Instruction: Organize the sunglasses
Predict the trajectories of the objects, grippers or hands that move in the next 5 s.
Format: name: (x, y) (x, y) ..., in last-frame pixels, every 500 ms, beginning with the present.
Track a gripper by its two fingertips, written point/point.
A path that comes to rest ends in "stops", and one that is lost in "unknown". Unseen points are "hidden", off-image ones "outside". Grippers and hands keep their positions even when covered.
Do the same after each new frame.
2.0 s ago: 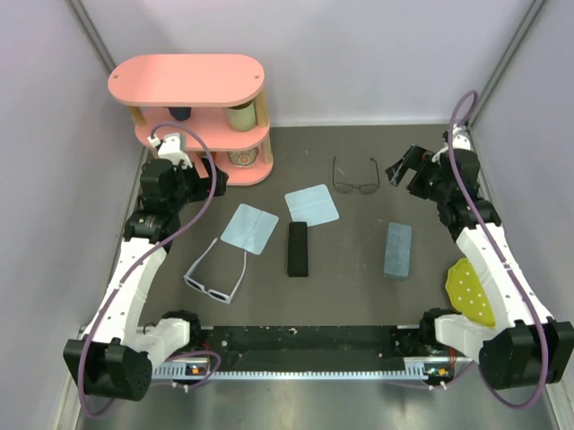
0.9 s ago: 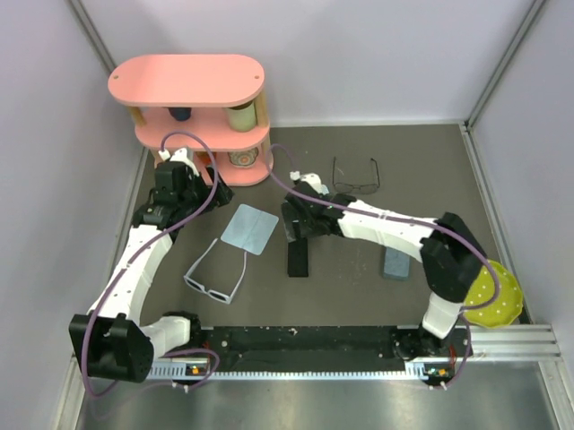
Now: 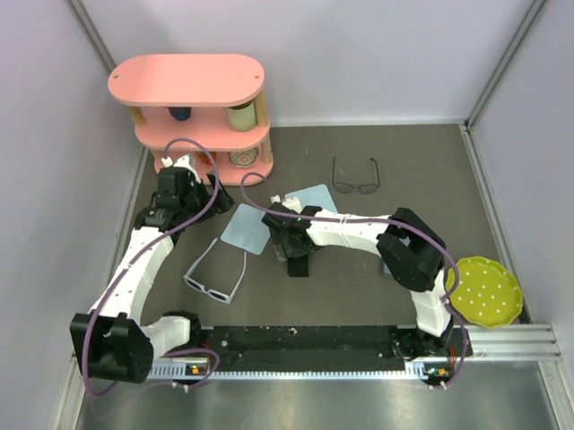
black folding glasses case: (298, 249) (301, 249) (302, 228) (292, 227) (290, 226) (290, 226) (294, 231) (298, 241) (299, 253) stops
robot's left gripper: (209, 212)/(233, 202) (225, 220)/(247, 210) (250, 217)/(265, 210) (264, 205)/(274, 201) (270, 205)/(276, 203) (272, 202)/(276, 201) (273, 207)/(276, 208) (276, 226)/(280, 225) (271, 241)/(275, 240) (279, 239)/(285, 237) (281, 236)/(291, 233)
robot's right gripper: (288, 257)/(310, 249) (298, 253)/(312, 247) (295, 233)/(310, 227) (283, 233)/(296, 226) (281, 232)/(294, 225) (282, 229)/(295, 223) (287, 234)/(299, 227) (295, 242)/(307, 238) (294, 252)/(306, 249) stops

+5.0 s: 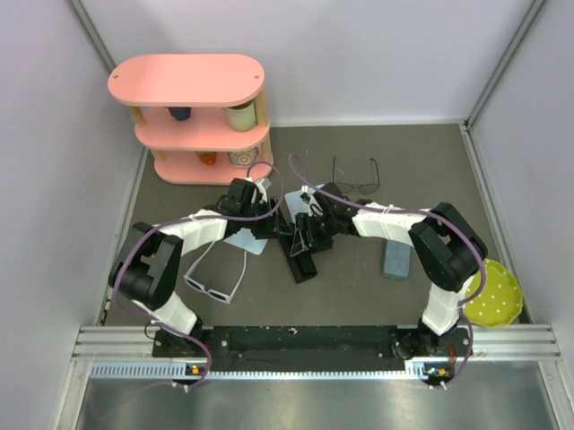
black folding glasses case: (297, 254) (294, 252) (296, 251) (301, 249) (305, 249) (324, 254) (330, 254) (331, 253) (329, 250) (331, 251) (337, 243)
robot's left gripper: (280, 236)/(292, 233) (271, 243)/(286, 240) (274, 242)/(285, 239) (274, 242)/(285, 239) (267, 242)/(285, 238) (244, 226)/(263, 220) (241, 226)/(260, 220) (240, 228)/(259, 223) (239, 232)/(258, 227) (244, 239)/(262, 232) (245, 243)/(263, 236)
robot's right gripper: (292, 254)/(304, 253) (289, 251)/(300, 250) (290, 250)/(304, 249) (307, 246)/(321, 244) (317, 242)/(317, 242) (333, 244)/(333, 244) (337, 242)/(344, 235) (337, 243)/(342, 237) (337, 240)/(337, 240) (348, 250)/(348, 250) (356, 250)/(356, 250)

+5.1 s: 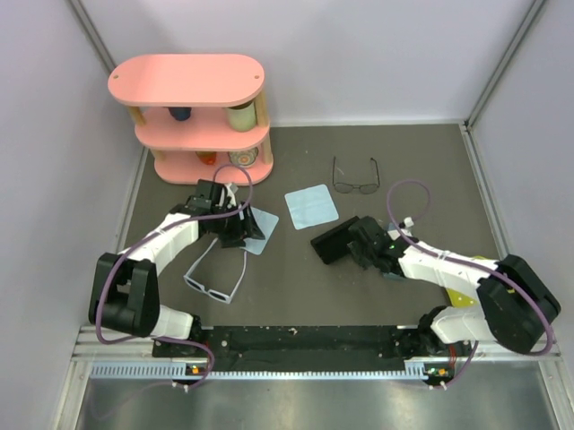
black folding glasses case: (338, 240) (339, 240) (341, 240) (349, 236) stops
light blue cleaning cloth: (249, 228) (249, 228) (249, 228) (249, 228) (249, 228) (249, 228) (253, 230) (262, 233) (271, 236) (286, 250) (298, 264)
robot's left gripper: (246, 244)/(264, 237) (267, 249)/(280, 245) (297, 253)/(304, 251) (314, 232)/(321, 231) (253, 206)/(265, 202) (218, 224)/(232, 217) (213, 229)/(227, 222) (212, 229)/(226, 222) (217, 232)/(231, 225) (226, 234)/(238, 226) (238, 235)/(251, 228)
robot's right gripper: (350, 247)/(352, 251) (342, 241)/(352, 254) (368, 224)/(382, 232) (367, 222)/(382, 227) (314, 222)/(328, 221) (276, 219)/(286, 215) (269, 220)/(277, 217) (275, 217)/(276, 217) (293, 232)/(293, 232) (313, 265)/(313, 265) (318, 268)/(332, 266)

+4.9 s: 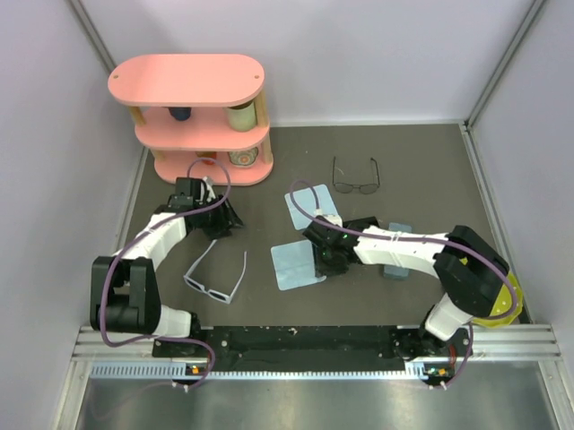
light blue cleaning cloth: (298, 264) (298, 264) (298, 264) (298, 263) (298, 263) (294, 260) (294, 260) (294, 259) (290, 257) stops
robot's left gripper: (233, 233)/(245, 226) (256, 239)/(268, 235) (269, 251)/(278, 248) (274, 249)/(280, 247) (277, 246)/(277, 246) (273, 243)/(273, 243) (273, 243)/(273, 243) (273, 243)/(273, 243) (272, 233)/(272, 233) (270, 237)/(270, 237) (271, 239)/(271, 239)
robot's right gripper: (319, 274)/(328, 273) (308, 239)/(317, 237) (309, 240)/(314, 239) (310, 243)/(315, 242) (313, 241)/(318, 240) (313, 238)/(318, 236) (309, 236)/(313, 235) (308, 234)/(308, 234) (308, 234)/(308, 234) (305, 229)/(305, 229) (309, 243)/(309, 243)

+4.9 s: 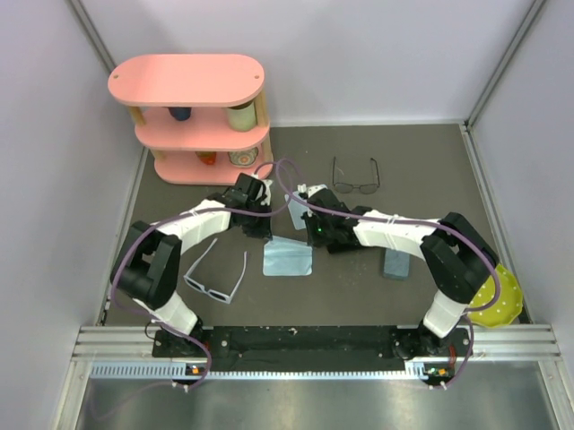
robot's left gripper: (271, 238)/(271, 238) (269, 244)/(269, 244) (269, 252)/(269, 252) (269, 256)/(269, 256) (262, 253)/(268, 254) (265, 249)/(271, 248) (275, 259)/(277, 259) (276, 256)/(277, 256) (267, 247)/(271, 246) (261, 243)/(269, 242) (259, 252)/(267, 251)
robot's right gripper: (309, 242)/(309, 242) (308, 247)/(308, 247) (308, 253)/(308, 253) (309, 256)/(309, 256) (312, 264)/(314, 263) (308, 259)/(311, 257) (307, 258)/(308, 258) (305, 253)/(305, 253) (313, 244)/(315, 244) (322, 234)/(329, 233) (322, 233)/(322, 233)

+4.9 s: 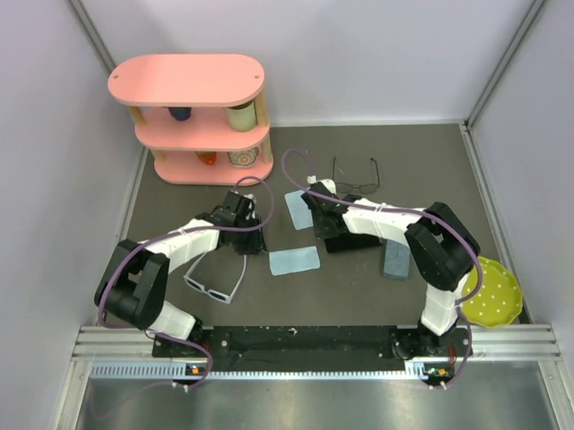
robot's left gripper: (259, 252)/(267, 251) (258, 252)/(267, 251) (260, 256)/(270, 253) (266, 262)/(273, 259) (271, 262)/(276, 260) (264, 260)/(271, 258) (262, 260)/(271, 259) (272, 260)/(280, 259) (266, 260)/(277, 259) (262, 262)/(276, 260) (260, 260)/(270, 258)
robot's right gripper: (323, 234)/(324, 234) (318, 231)/(324, 231) (307, 234)/(315, 233) (309, 247)/(317, 246) (309, 249)/(315, 248) (313, 246)/(319, 245) (322, 237)/(328, 236) (332, 233)/(339, 233) stops

